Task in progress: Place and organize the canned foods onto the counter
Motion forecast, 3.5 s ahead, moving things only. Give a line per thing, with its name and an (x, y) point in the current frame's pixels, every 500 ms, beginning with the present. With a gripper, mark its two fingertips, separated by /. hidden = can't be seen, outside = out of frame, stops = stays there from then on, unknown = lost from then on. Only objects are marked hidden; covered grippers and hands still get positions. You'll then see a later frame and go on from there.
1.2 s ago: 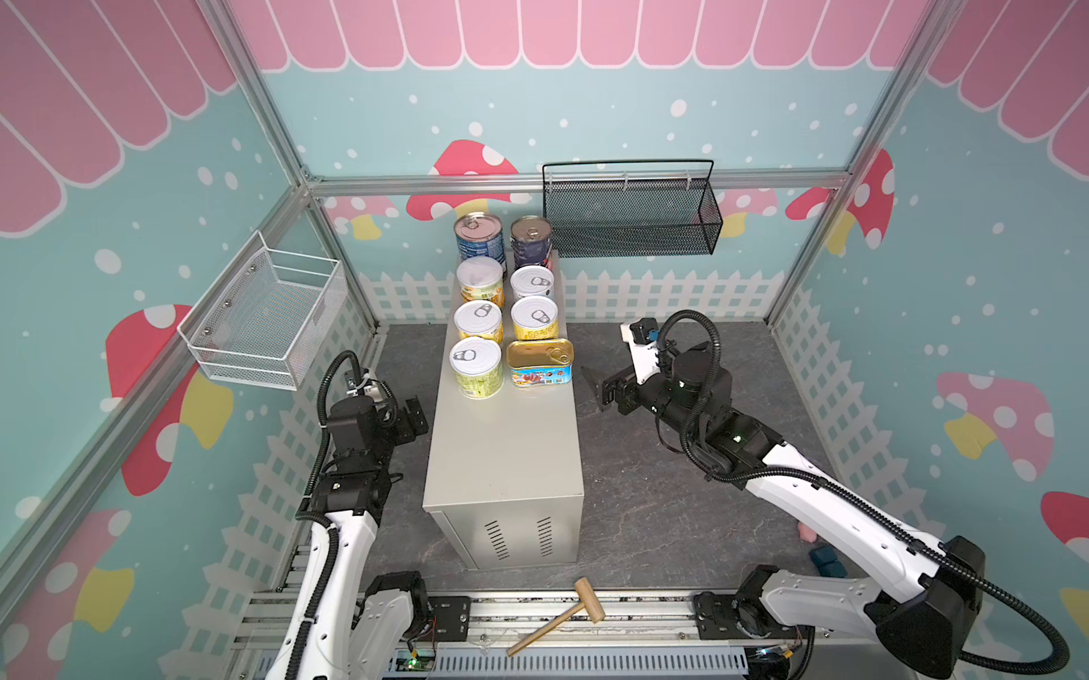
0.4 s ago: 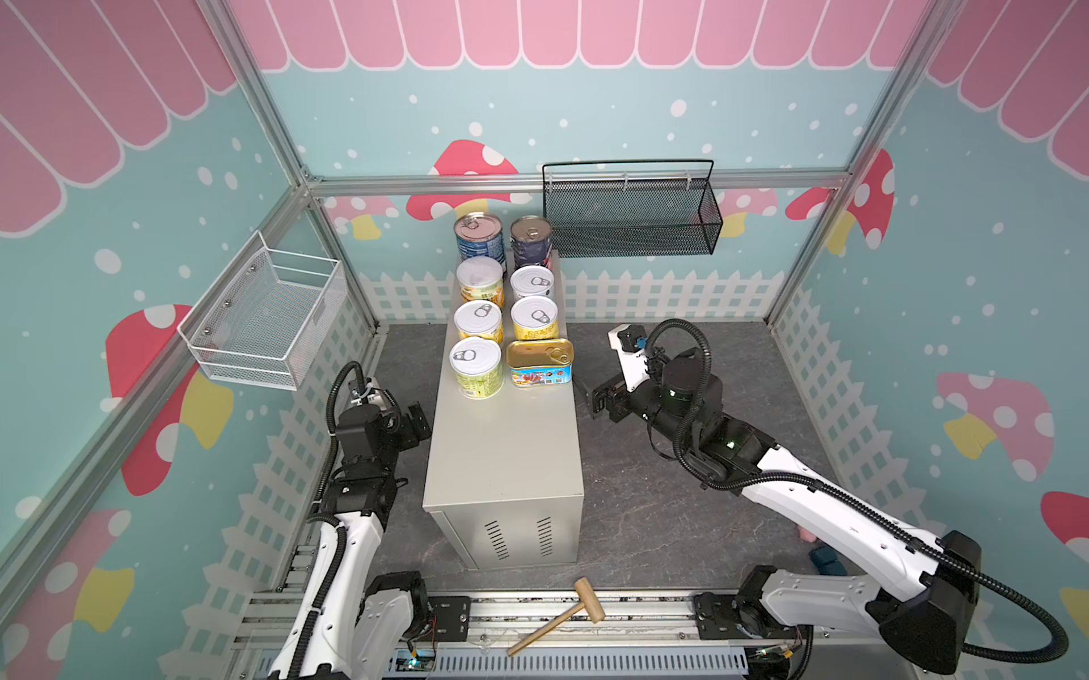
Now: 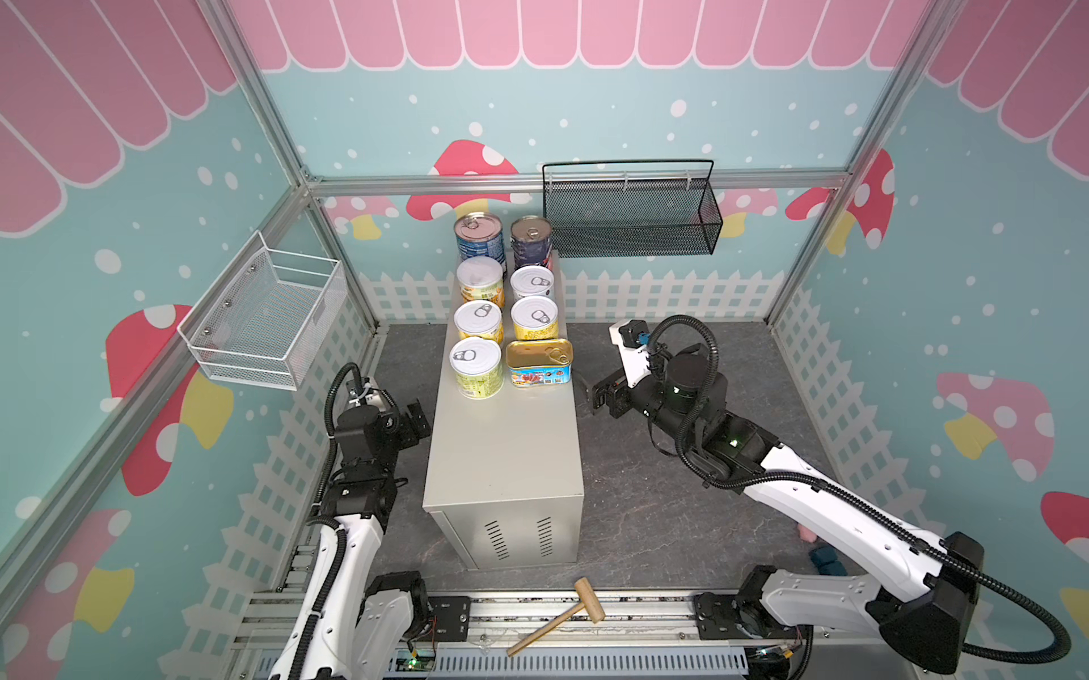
robot's left gripper: (368, 416)/(417, 401) (369, 417)/(417, 402) (369, 434)/(414, 417) (405, 418)/(450, 411) (409, 412)/(451, 405) stops
robot's right gripper: (572, 369)/(613, 348) (580, 362)/(625, 343) (641, 353)/(687, 346) (639, 358)/(683, 350) (621, 344)/(660, 324) (634, 343)/(677, 327) (680, 394)/(722, 391) (702, 397)/(745, 397)

